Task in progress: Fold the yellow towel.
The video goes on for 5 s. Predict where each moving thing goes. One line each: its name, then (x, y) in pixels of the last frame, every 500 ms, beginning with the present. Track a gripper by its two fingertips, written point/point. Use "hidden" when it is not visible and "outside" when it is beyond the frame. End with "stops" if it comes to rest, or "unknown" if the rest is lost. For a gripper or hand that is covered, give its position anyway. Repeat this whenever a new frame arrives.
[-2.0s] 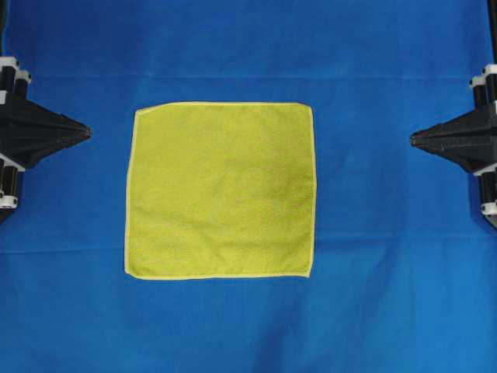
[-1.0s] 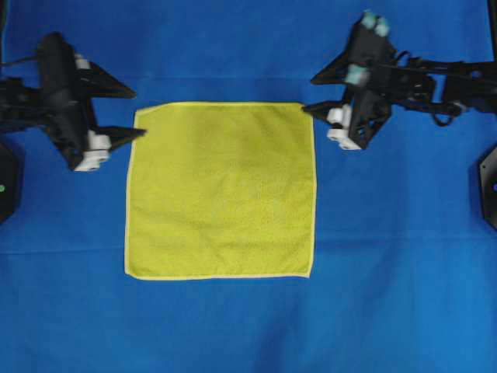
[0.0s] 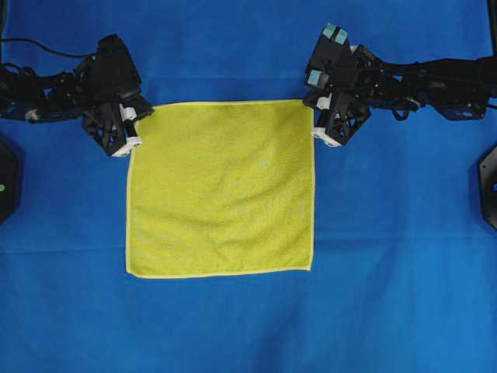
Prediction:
yellow towel: (221, 188) (221, 187) (221, 187) (221, 211) (221, 226) stops
robot's left gripper: (149, 109)/(151, 114) (149, 104)/(151, 110) (142, 106)/(144, 112) (140, 177)/(140, 183) (135, 243)/(135, 250) (134, 260)/(134, 267) (137, 244)/(130, 291) (147, 205)/(144, 247) (143, 178)/(145, 216) (136, 195)/(136, 202) (142, 196)/(142, 202)
robot's right gripper: (305, 107)/(310, 95) (303, 103)/(308, 91) (302, 105)/(307, 93) (300, 172)/(303, 159) (305, 229)/(306, 214) (305, 239)/(306, 224) (308, 263)/(307, 218) (300, 213)/(306, 174) (302, 202)/(311, 168) (305, 198)/(308, 184) (302, 197)/(305, 184)

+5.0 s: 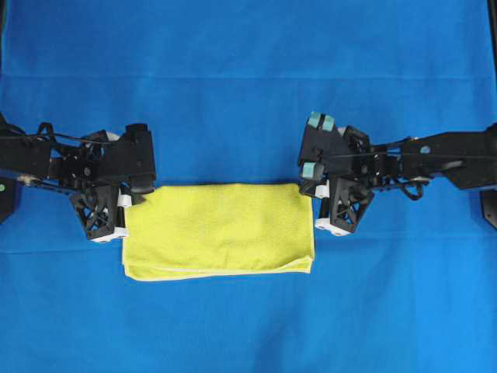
yellow towel: (219, 231) (230, 200) (249, 188) (268, 175) (282, 168) (305, 170) (355, 171) (305, 177) (292, 178) (280, 179) (276, 181)
robot's left gripper: (140, 197)/(141, 203) (145, 194)/(145, 200) (148, 202)/(148, 209) (218, 248)/(217, 255) (274, 264)/(272, 271) (316, 267)/(315, 275) (352, 262)/(351, 269) (273, 258)/(273, 265) (259, 259)/(258, 266) (261, 240)/(256, 289) (213, 228)/(210, 279)
robot's right gripper: (302, 198)/(305, 185) (317, 183)/(319, 168) (318, 149)/(322, 135) (311, 69)/(318, 57) (283, 50)/(291, 37) (319, 54)/(327, 42) (359, 63)/(367, 51) (294, 69)/(301, 57) (275, 75)/(281, 63) (264, 91)/(284, 50) (286, 88)/(305, 46)

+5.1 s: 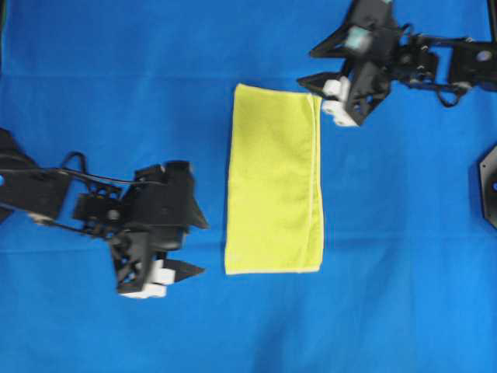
yellow towel: (275, 181) (275, 181) (275, 181) (275, 181) (275, 181) (275, 180) (275, 180) (275, 180) (274, 186) (274, 212) (273, 221)
robot's left gripper: (207, 225)/(202, 277) (184, 155)/(181, 207) (190, 142)/(189, 193) (218, 82)/(231, 124) (233, 73)/(249, 108) (238, 85)/(242, 91) (240, 86)/(242, 91) (236, 79)/(238, 85) (233, 104)/(234, 110) (229, 196)/(229, 202) (225, 240)/(225, 247)
robot's right gripper: (295, 90)/(315, 47) (337, 112)/(351, 68) (338, 113)/(353, 70) (314, 100)/(334, 63) (306, 106)/(326, 73) (309, 106)/(315, 94) (309, 106)/(315, 94) (310, 101)/(316, 89) (311, 124)/(317, 110) (312, 210)/(314, 194) (310, 253)/(311, 237)

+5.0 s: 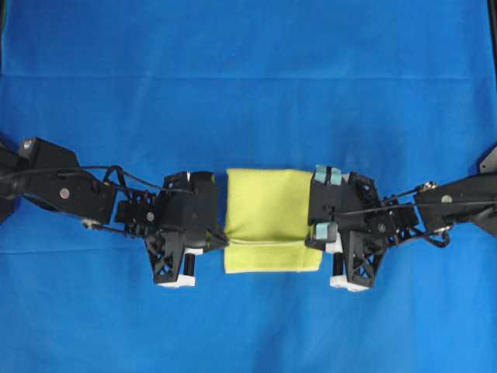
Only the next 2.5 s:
robot's left gripper: (226, 239)/(225, 245) (227, 257)/(227, 264) (229, 246)/(226, 275) (212, 233)/(206, 278) (155, 187)/(142, 238) (88, 143)/(81, 191)
robot's right gripper: (310, 252)/(311, 236) (312, 270)/(312, 254) (305, 287)/(307, 243) (317, 285)/(315, 233) (355, 219)/(353, 161) (415, 178)/(416, 125)

